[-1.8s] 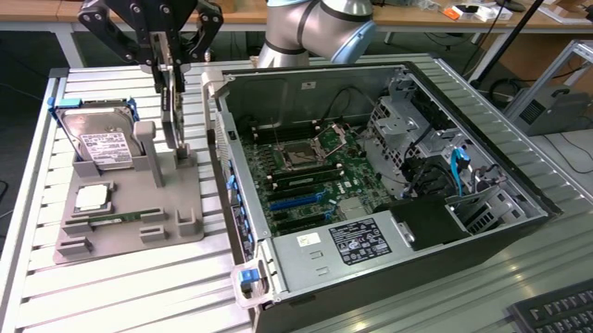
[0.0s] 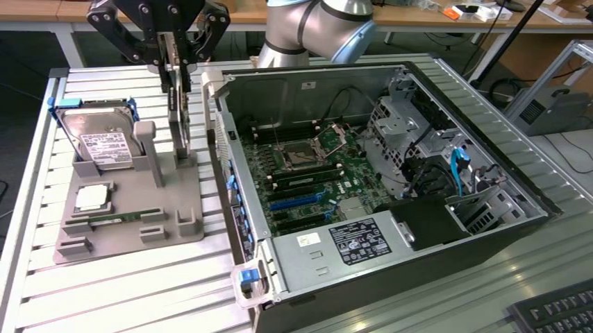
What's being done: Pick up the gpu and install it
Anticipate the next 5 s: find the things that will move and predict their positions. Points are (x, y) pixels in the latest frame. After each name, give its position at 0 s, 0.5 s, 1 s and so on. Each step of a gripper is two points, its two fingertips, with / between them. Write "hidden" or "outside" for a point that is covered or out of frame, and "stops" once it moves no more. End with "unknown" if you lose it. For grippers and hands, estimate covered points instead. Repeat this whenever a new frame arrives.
graphics card: (178, 97) (179, 97) (180, 97) (182, 97) (184, 97) (186, 97) (188, 97) (190, 96) (192, 96) stops
gripper: (185, 87)/(170, 87) (186, 86)/(171, 87) (187, 87)/(172, 87) (188, 86)/(173, 87) (190, 86)/(176, 87) (192, 86)/(177, 87) (194, 86)/(180, 87) (197, 86)/(182, 87) (199, 86)/(184, 87) stops

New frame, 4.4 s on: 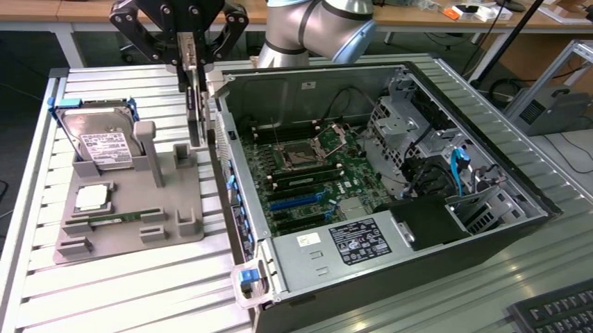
graphics card: (195, 96) (196, 96) (198, 96) (201, 96) (203, 95) (205, 95) (208, 95) (210, 95) (213, 95) stops
gripper: (200, 86)/(186, 87) (202, 86)/(188, 87) (204, 86)/(190, 86) (206, 86)/(191, 86) (209, 86)/(194, 86) (211, 85)/(196, 86) (213, 85)/(199, 86) (215, 85)/(201, 86) (218, 85)/(204, 85) (221, 85)/(207, 85) (223, 84)/(209, 85)

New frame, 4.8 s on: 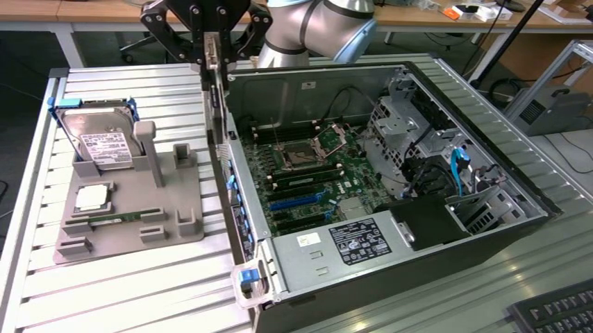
graphics card: (217, 94) (219, 94) (221, 94) (223, 94) (226, 94) (229, 93) (232, 93) (235, 93) (239, 93) (242, 93) (244, 93)
gripper: (222, 85)/(208, 85) (224, 84)/(210, 85) (226, 84)/(212, 85) (228, 84)/(215, 85) (231, 84)/(217, 84) (234, 84)/(220, 84) (237, 83)/(223, 84) (240, 83)/(226, 84) (243, 83)/(229, 84) (246, 83)/(233, 83) (248, 83)/(235, 83)

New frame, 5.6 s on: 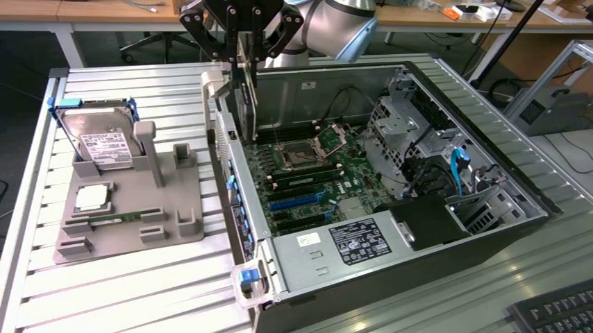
graphics card: (246, 93) (249, 93) (252, 92) (254, 92) (257, 92) (261, 91) (270, 91) (275, 91) (277, 91) stops
gripper: (250, 82)/(237, 83) (253, 82)/(240, 83) (255, 82)/(242, 83) (256, 82)/(244, 83) (259, 82)/(246, 82) (266, 81)/(253, 82) (274, 81)/(261, 81) (277, 80)/(265, 81) (280, 80)/(267, 81) stops

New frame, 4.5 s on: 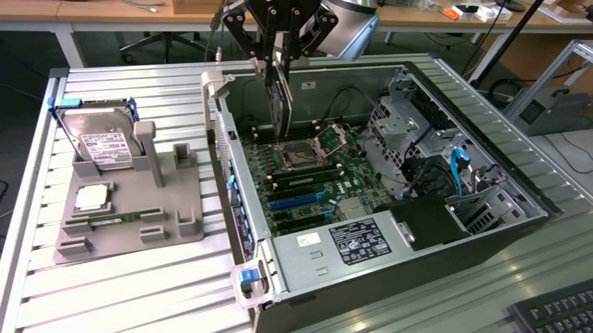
graphics card: (279, 91) (281, 90) (282, 90) (284, 90) (286, 90) (288, 90) (289, 90) (291, 90) (293, 89) stops
gripper: (281, 80)/(269, 81) (283, 80)/(271, 81) (284, 80)/(272, 80) (286, 80)/(274, 80) (288, 80)/(276, 80) (290, 80)/(277, 80) (291, 79)/(279, 80) (293, 79)/(281, 80) (294, 79)/(282, 80) (297, 79)/(285, 80) (299, 79)/(287, 79)

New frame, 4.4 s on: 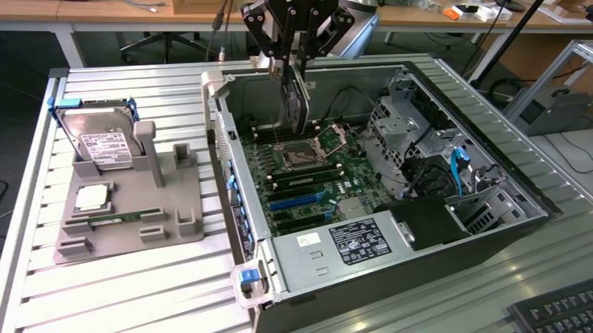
graphics card: (295, 89) (296, 89) (298, 89) (300, 89) (302, 89) (304, 89) (306, 88) (307, 88) stops
gripper: (296, 79)/(284, 80) (298, 79)/(286, 79) (300, 79)/(288, 79) (302, 79)/(290, 79) (304, 79)/(292, 79) (306, 79)/(294, 79) (307, 78)/(295, 79) (308, 78)/(297, 79) (310, 78)/(298, 79) stops

